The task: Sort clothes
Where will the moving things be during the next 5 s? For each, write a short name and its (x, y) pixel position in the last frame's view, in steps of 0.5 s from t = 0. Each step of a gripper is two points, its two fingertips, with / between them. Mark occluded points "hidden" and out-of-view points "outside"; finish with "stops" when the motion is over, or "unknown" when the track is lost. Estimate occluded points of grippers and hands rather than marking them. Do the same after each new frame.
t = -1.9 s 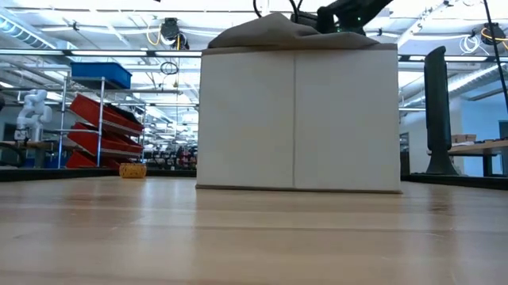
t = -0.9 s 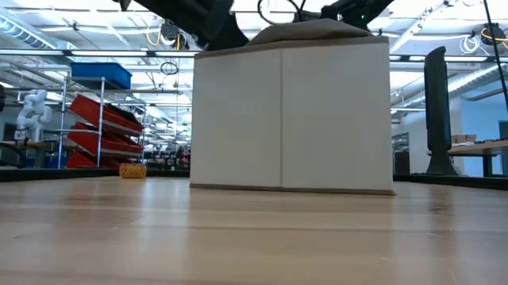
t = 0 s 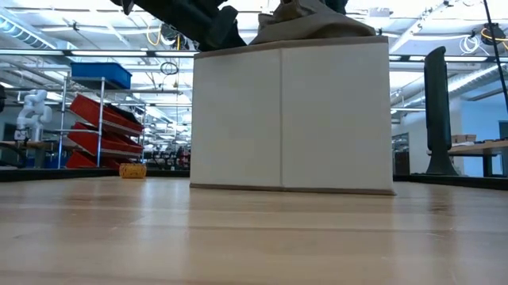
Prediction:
beige fabric storage bin: (291, 116) (291, 116) (291, 116) (291, 116) (291, 116) (291, 116) (292, 117) (293, 117) (295, 118) (303, 118) (321, 114)
brown garment: (310, 35) (310, 35) (310, 33) (310, 28) (310, 28) (308, 30) (307, 40) (309, 53) (310, 61) (316, 65) (329, 66)
left gripper: (252, 66)/(256, 61) (252, 66)/(256, 61) (252, 66)/(256, 61) (252, 66)/(256, 61) (252, 66)/(256, 61) (252, 66)/(256, 61) (254, 65)/(257, 60) (261, 62)/(264, 57) (274, 60)/(277, 56) (291, 56)/(294, 52) (298, 21)/(301, 16)
right gripper: (292, 5)/(298, 6) (289, 9)/(295, 11) (295, 6)/(302, 8) outside outside outside (279, 25)/(286, 28) (302, 61)/(309, 64) (316, 84)/(322, 87) (317, 88)/(324, 91) (321, 90)/(327, 93)

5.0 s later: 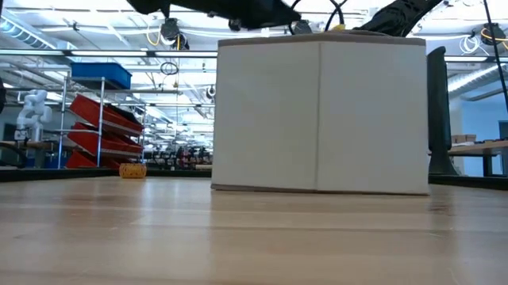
beige fabric storage bin: (321, 114) (321, 114) (321, 115) (321, 115) (321, 115) (321, 115) (321, 115) (322, 114) (324, 117) (323, 121) (309, 123)
brown garment: (329, 66) (319, 54) (313, 47) (312, 47) (311, 46) (310, 45) (310, 44) (311, 43) (313, 59) (311, 80) (295, 74)
left gripper: (298, 21)/(301, 16) (297, 31)/(300, 27) (294, 41)/(297, 36) (291, 44)/(294, 40) outside outside outside (216, 28)/(221, 21) (245, 42)/(250, 35) (282, 56)/(286, 50) (271, 36)/(276, 29)
right gripper: (321, 90)/(327, 93) (309, 66)/(322, 69) (302, 44)/(323, 47) (299, 34)/(324, 37) (293, 39)/(311, 41) (287, 44)/(299, 46) (290, 39)/(298, 40) (303, 24)/(311, 25) (313, 55)/(321, 58) (319, 104)/(327, 107) (311, 94)/(322, 96)

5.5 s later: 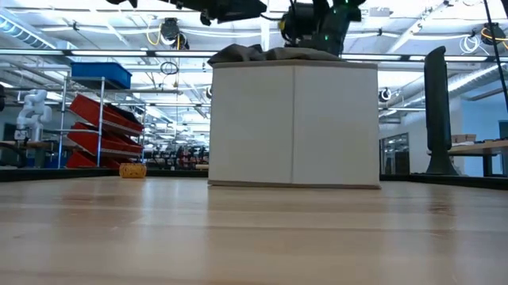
left gripper: (260, 15)/(267, 8) outside outside outside (168, 9)/(171, 5) (154, 51)/(156, 44) (144, 87)/(145, 78) (142, 105)/(141, 96) (141, 110)/(141, 101) stops
right gripper: (303, 84)/(316, 85) (305, 59)/(320, 60) (324, 43)/(341, 40) (349, 29)/(366, 20) (373, 15)/(391, 0) (370, 45)/(379, 26) (369, 61)/(376, 40) (383, 36)/(399, 22) (392, 28)/(412, 19) (381, 86)/(394, 67) (387, 101)/(399, 89)

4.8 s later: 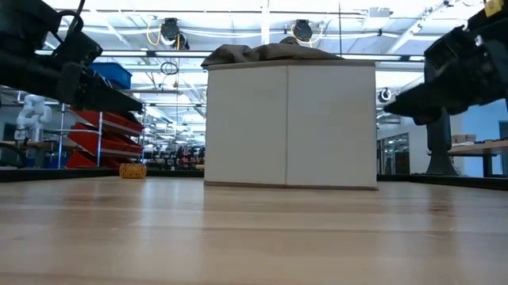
right gripper: (383, 109)/(395, 97) (393, 89)/(406, 78) (398, 78)/(413, 65) (397, 82)/(415, 70) stops

